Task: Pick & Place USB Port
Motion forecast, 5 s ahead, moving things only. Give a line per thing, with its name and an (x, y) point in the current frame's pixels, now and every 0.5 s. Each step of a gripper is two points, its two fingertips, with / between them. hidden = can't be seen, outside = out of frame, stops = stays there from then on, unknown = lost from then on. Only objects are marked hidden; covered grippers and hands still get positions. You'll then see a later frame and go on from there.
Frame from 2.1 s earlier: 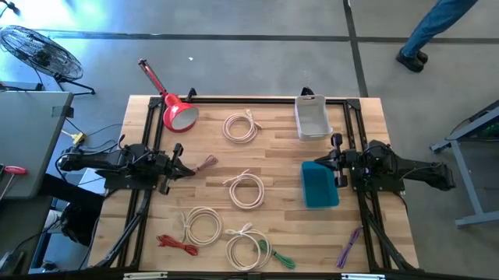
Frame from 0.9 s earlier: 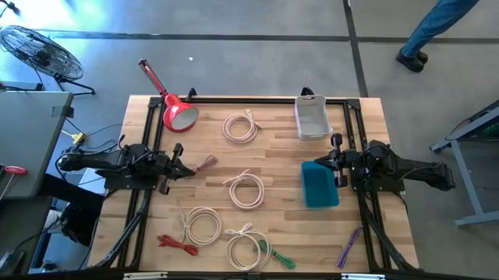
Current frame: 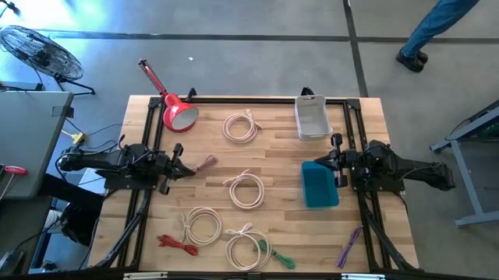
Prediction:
robot's left gripper: (195, 175)/(195, 175) (195, 175)/(195, 175) (195, 175)/(195, 175) (195, 175)/(195, 175) (195, 175)/(195, 175) (195, 175)/(195, 175) (195, 175)/(195, 175) (195, 174)/(195, 174) (196, 173)/(196, 173) (196, 171)/(196, 171) (197, 161)/(197, 161)

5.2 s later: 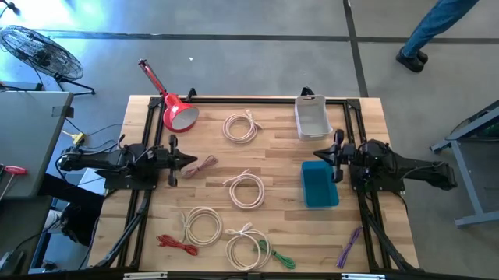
robot's right gripper: (314, 153)/(314, 153) (301, 144)/(301, 144) (277, 135)/(277, 134) (256, 136)/(257, 126) (248, 137)/(247, 128) (244, 136)/(244, 128) (243, 141)/(243, 133) (246, 139)/(245, 131) (242, 143)/(242, 135) (237, 138)/(237, 135) (233, 134)/(233, 133)

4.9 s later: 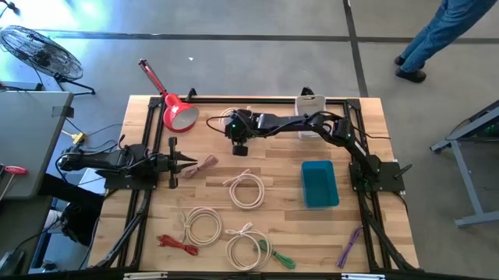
white coiled cable: (236, 122) (260, 100) (314, 80) (319, 92) (320, 104) (319, 114) (310, 118) (309, 124) stops
robot's right gripper: (233, 135)/(233, 134) (256, 115)/(256, 114) (302, 97)/(303, 96) (307, 106)/(308, 104) (307, 113)/(308, 112) (313, 127)/(313, 125) (302, 131)/(302, 130) (302, 133)/(306, 126) (303, 123)/(308, 116) (284, 134)/(287, 125) (284, 152)/(285, 143)

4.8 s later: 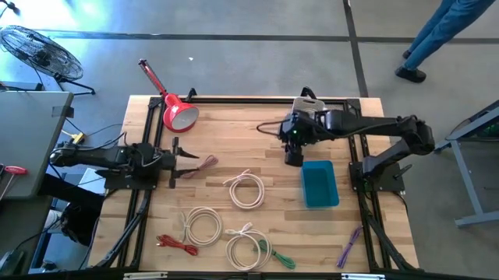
pink bundled cable: (200, 166) (200, 166) (200, 166) (200, 166) (200, 166) (200, 166) (204, 166) (222, 155) (240, 143) (253, 141) (257, 147)
robot's left gripper: (199, 158)/(198, 169) (193, 160)/(194, 170) (193, 168)/(195, 177) (186, 169)/(188, 178) (187, 170)/(189, 179) (185, 171)/(187, 178) (191, 168)/(191, 170) (208, 136)/(209, 138) (228, 126)/(228, 128) (240, 139)/(240, 141) (245, 144)/(245, 146)
robot's right gripper: (282, 147)/(283, 138) (284, 157)/(285, 148) (282, 158)/(282, 149) (281, 160)/(281, 151) (281, 163)/(280, 154) (280, 165)/(279, 156) (276, 178)/(274, 168) (264, 159)/(265, 150) (247, 152)/(248, 141) stops

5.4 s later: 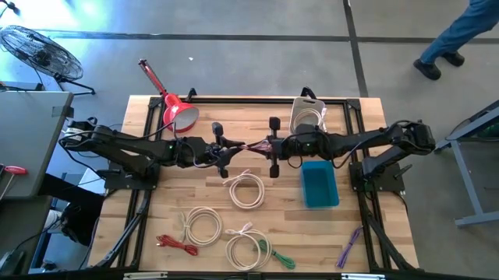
pink bundled cable: (257, 146) (266, 143) (281, 140) hidden hidden hidden hidden (320, 186) stops
robot's left gripper: (245, 144)/(245, 146) (244, 141)/(245, 149) (238, 140)/(238, 148) (236, 144)/(235, 152) (236, 150)/(234, 158) (235, 157)/(232, 165) (234, 158)/(232, 166) (225, 170)/(221, 178) (223, 179)/(219, 186) (225, 180)/(221, 188) (234, 191)/(229, 197)
robot's right gripper: (248, 148)/(248, 147) (250, 142)/(250, 141) (287, 140)/(287, 139) (312, 165)/(313, 164) (315, 186)/(315, 186) (316, 194)/(317, 193) (316, 193)/(320, 188) (298, 183)/(300, 177) (276, 185)/(274, 178) stops

